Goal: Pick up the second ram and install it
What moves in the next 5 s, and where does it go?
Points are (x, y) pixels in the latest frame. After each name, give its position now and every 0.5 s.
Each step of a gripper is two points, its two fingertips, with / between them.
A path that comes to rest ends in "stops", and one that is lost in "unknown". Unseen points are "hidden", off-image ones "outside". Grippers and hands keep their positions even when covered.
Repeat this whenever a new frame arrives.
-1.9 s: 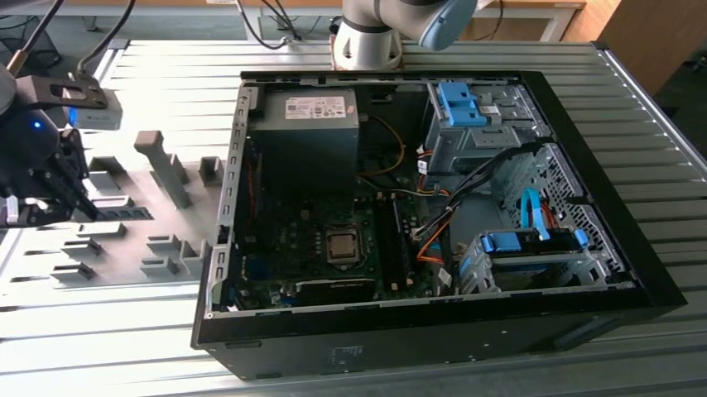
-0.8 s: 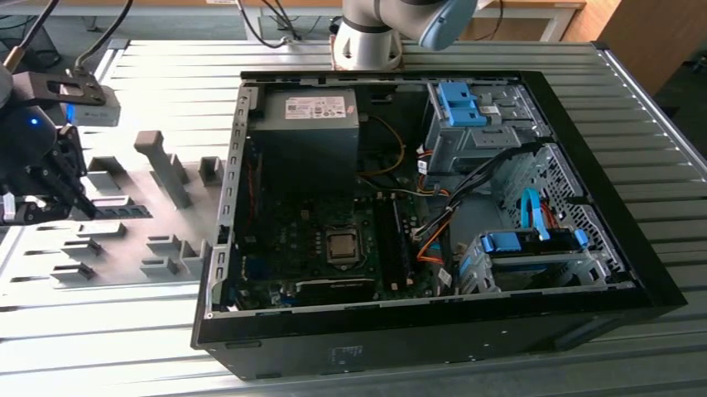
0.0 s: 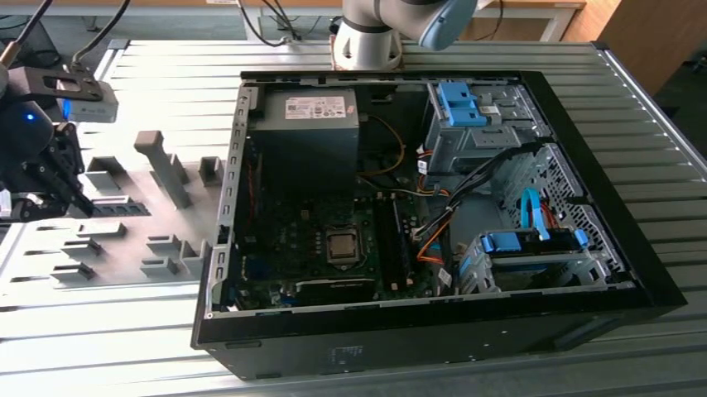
green RAM stick: (80, 211) (78, 210) (77, 208) (76, 206) (74, 205) (73, 203) (71, 200) (69, 198) (66, 196) (64, 193) (62, 191)
gripper: (85, 213)/(84, 216) (84, 212)/(83, 215) (83, 211)/(81, 214) (81, 209)/(80, 212) (79, 207)/(78, 210) (77, 205)/(76, 208) (75, 203)/(74, 206) (73, 201)/(71, 204) (70, 198)/(69, 201) stops

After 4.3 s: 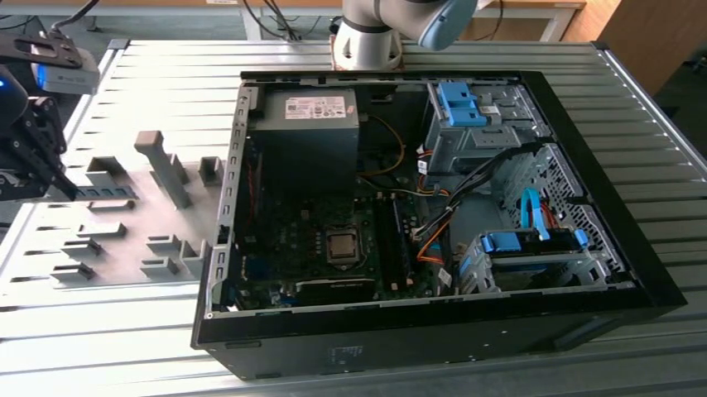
green RAM stick: (65, 194) (63, 192) (61, 190) (59, 188) (57, 186) (52, 181) (49, 178) (43, 172) (37, 165) (31, 158) (26, 152)
gripper: (69, 197)/(67, 200) (67, 195)/(65, 198) (66, 195)/(65, 198) (66, 194)/(65, 198) (61, 190)/(60, 193) (58, 186)/(56, 189) (53, 181)/(51, 184) (48, 176)/(46, 179) (44, 171)/(42, 175) (34, 162)/(32, 165) (29, 157)/(27, 160)

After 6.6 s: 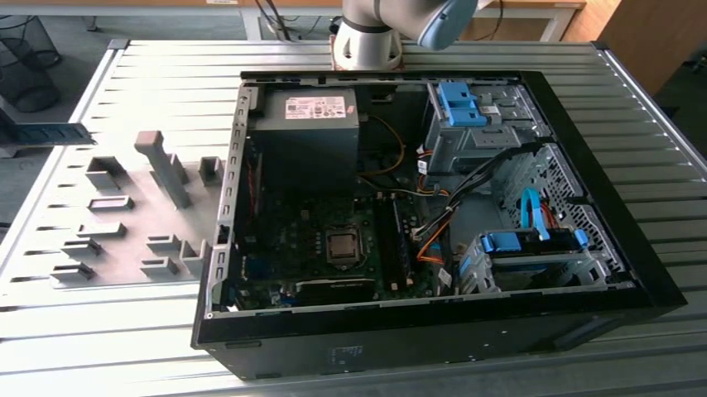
green RAM stick: (10, 135) (8, 127) (6, 120) (3, 113) (1, 106) stops
gripper: (12, 139)/(10, 143) (6, 133)/(3, 136) outside outside outside outside outside outside outside stops

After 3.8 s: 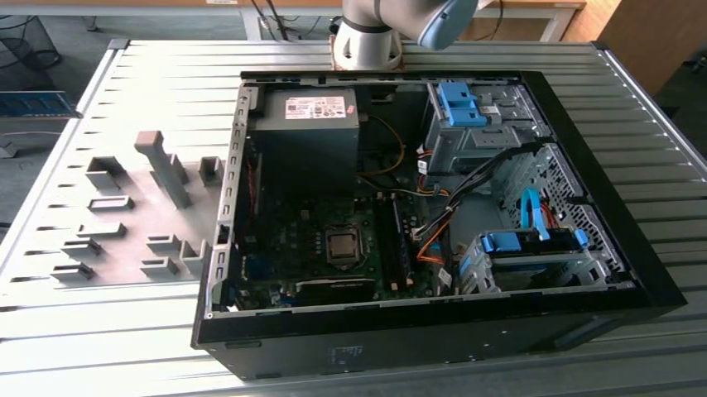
green RAM stick: (1, 105) (1, 105) (2, 105) (2, 105) (3, 105) (4, 104) (6, 104) (8, 104) (11, 104) (15, 104) (19, 104)
gripper: outside outside outside outside (3, 112)/(0, 116) (4, 112)/(2, 116) (6, 112)/(4, 116) (9, 112)/(7, 116) (13, 112)/(11, 116) (18, 112)/(16, 116) (23, 112)/(20, 116)

